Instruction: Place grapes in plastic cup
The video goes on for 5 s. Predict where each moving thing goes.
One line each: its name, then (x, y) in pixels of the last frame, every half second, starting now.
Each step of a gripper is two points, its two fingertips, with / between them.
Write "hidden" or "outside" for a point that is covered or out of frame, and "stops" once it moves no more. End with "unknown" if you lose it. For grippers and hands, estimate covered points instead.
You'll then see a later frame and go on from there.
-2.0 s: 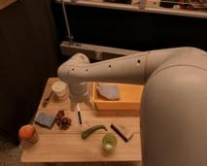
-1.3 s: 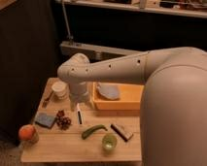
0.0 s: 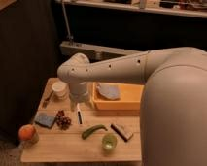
robot's right gripper: (72, 109)/(92, 106) (67, 108)/(87, 103) (47, 106)/(67, 96) (47, 107)/(65, 96) (49, 112)/(66, 101) (51, 116)/(67, 105) (49, 117)/(65, 107) (49, 117)/(64, 107) (50, 119)/(65, 110) (55, 118)/(63, 114) (58, 115)/(59, 114)

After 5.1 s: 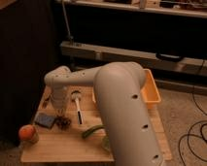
bunch of dark red grapes: (63, 121) (63, 121) (63, 121) (63, 121) (63, 121) (63, 122) (63, 121) (64, 114) (65, 107) (71, 112) (80, 121)
robot's right gripper: (59, 113)/(60, 113) (57, 104)/(60, 102) (49, 109)/(64, 101) (50, 120)/(65, 111) (50, 124)/(65, 114) (54, 125)/(63, 118) (58, 119)/(60, 118) (59, 112)/(61, 111) (58, 101)/(60, 100) (67, 106)/(69, 105) (74, 116)/(76, 115)

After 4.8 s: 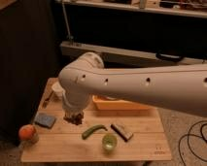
bunch of dark red grapes: (75, 118) (87, 126) (94, 126) (100, 127) (105, 129) (105, 139) (104, 143) (105, 144) (106, 146) (108, 146) (109, 144)
robot's right gripper: (70, 112)/(72, 111) (83, 119)/(85, 119) (100, 117)/(102, 117) (103, 113)/(105, 114) (107, 122)/(109, 122) (104, 132)/(106, 132) (104, 137)/(105, 138) (106, 137)/(108, 137) (108, 139)/(110, 139) (108, 140)/(110, 141) (109, 138)/(111, 138)

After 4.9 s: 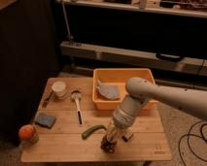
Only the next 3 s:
robot's right gripper: (109, 139)/(111, 139) (110, 136)/(111, 137) (109, 136)/(111, 136) (109, 135)/(111, 136) (109, 135)/(111, 136) (109, 135)/(110, 135) (105, 135)/(113, 137)

